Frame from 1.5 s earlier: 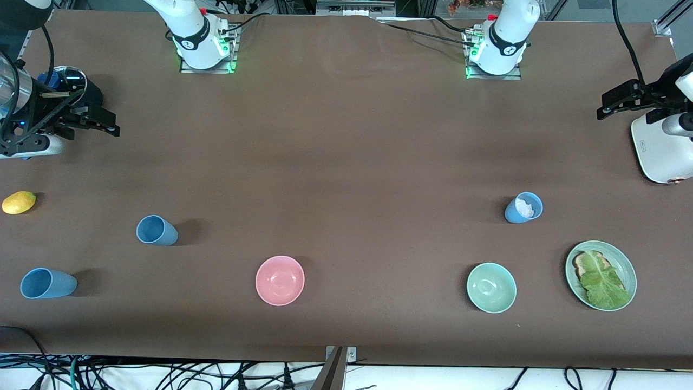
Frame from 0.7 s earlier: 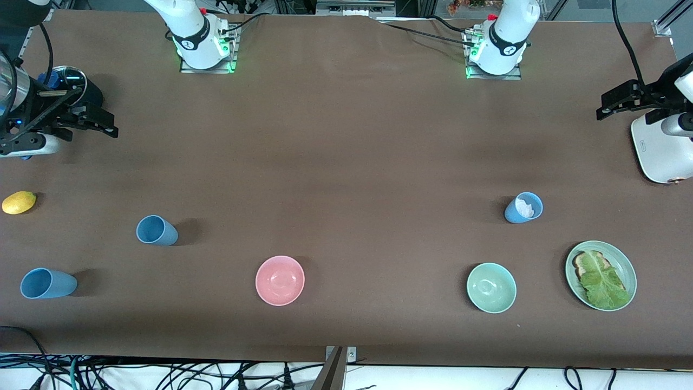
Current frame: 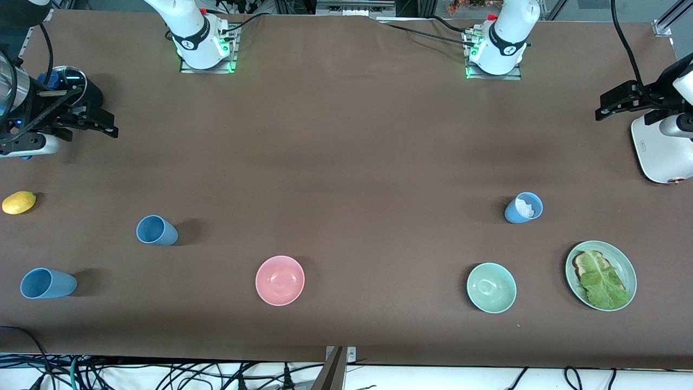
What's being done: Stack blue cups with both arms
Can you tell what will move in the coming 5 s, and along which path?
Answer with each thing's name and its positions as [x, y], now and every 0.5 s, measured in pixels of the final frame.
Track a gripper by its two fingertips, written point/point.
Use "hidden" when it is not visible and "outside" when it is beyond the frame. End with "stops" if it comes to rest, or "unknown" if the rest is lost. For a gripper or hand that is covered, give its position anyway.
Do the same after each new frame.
robot's left gripper: [598, 115]/[644, 119] [598, 116]/[643, 121] [598, 117]/[643, 121] [596, 119]/[642, 124] [595, 120]/[639, 125] [585, 137]/[626, 140] [571, 161]/[608, 164] [551, 179]/[584, 181] [541, 186]/[573, 189] [532, 196]/[563, 198] [526, 201]/[556, 204]

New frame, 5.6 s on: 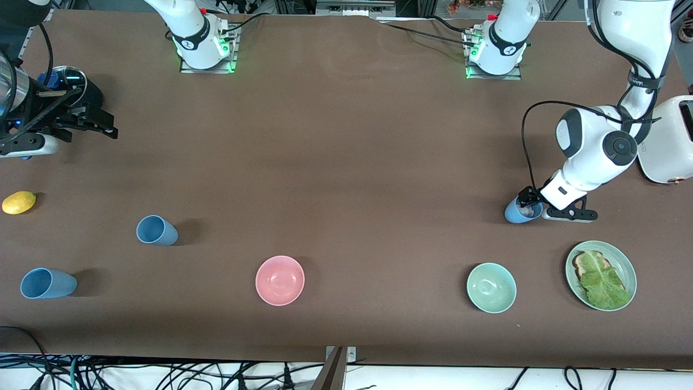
blue cup with white crumpled paper: [524, 208] [524, 205] [526, 207] [542, 203] [546, 199] [496, 191] [417, 170] [361, 162] [329, 162] [327, 172] [332, 185]
robot's left gripper: [523, 205]/[550, 207] [532, 207]/[538, 208] [535, 209]/[537, 209] [554, 206]/[556, 206] [563, 203]/[565, 203] [512, 194]/[514, 194] [429, 169]/[431, 168] [366, 155]/[368, 154] [336, 152]/[338, 151] [337, 165]/[339, 164] [344, 182]/[345, 181]

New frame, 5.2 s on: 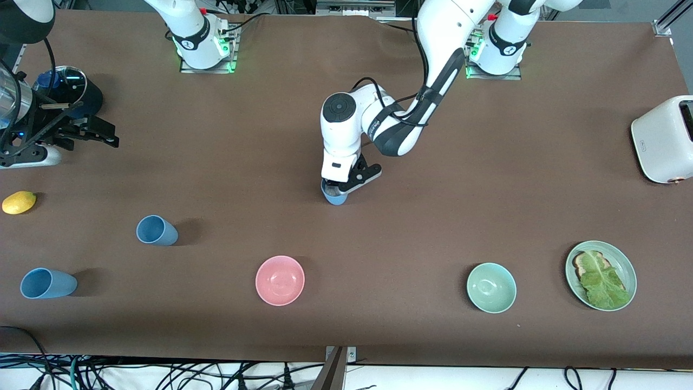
robot's left gripper: [344, 184]/[346, 183] [340, 187]/[351, 182] [336, 195]/[356, 187] [335, 196]/[358, 187] [330, 188]/[360, 179] [347, 178]/[380, 168] [378, 175]/[416, 168] [450, 173]/[493, 172] [530, 177]/[576, 178] [592, 183]/[639, 178] [632, 174]/[684, 173]
robot's right gripper: [74, 146]/[115, 143] [82, 151]/[123, 148] [88, 162]/[127, 159] [112, 192]/[148, 189] [134, 215]/[167, 211] [144, 219]/[175, 215] [147, 224]/[176, 220] [151, 226]/[176, 223] [158, 227]/[175, 225] [165, 227]/[168, 226] [165, 229]/[167, 229]

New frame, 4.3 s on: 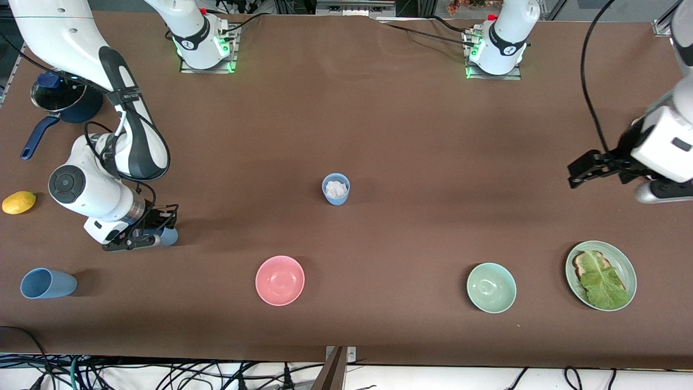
empty blue cup: [157, 231] [158, 229] [159, 227] [159, 225] hidden hidden hidden [333, 177] [336, 181] stops
robot's left gripper: [570, 183]/[617, 179] [621, 179]/[672, 177] [635, 162]/[687, 161] [632, 141]/[683, 140] [612, 130]/[661, 131] [603, 122]/[652, 123] [583, 123]/[628, 127] [580, 123]/[625, 127] [578, 125]/[622, 129] [581, 124]/[625, 128] [587, 120]/[631, 123]
robot's right gripper: [163, 227]/[171, 226] [165, 227]/[167, 227] [165, 228]/[167, 228] [170, 213]/[172, 213] [212, 191]/[214, 191] [270, 176]/[272, 176] [324, 173]/[326, 174] [336, 172]/[338, 172] [339, 177]/[341, 177] stops

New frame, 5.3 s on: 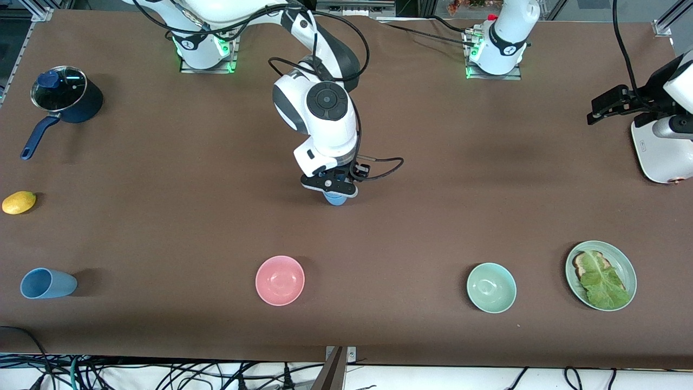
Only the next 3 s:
robot's right gripper: [336, 179]/[350, 182] [310, 178]/[342, 185] [229, 177]/[269, 181] [128, 156]/[171, 156] [68, 139]/[110, 140] [67, 140]/[109, 140] [74, 135]/[117, 134]

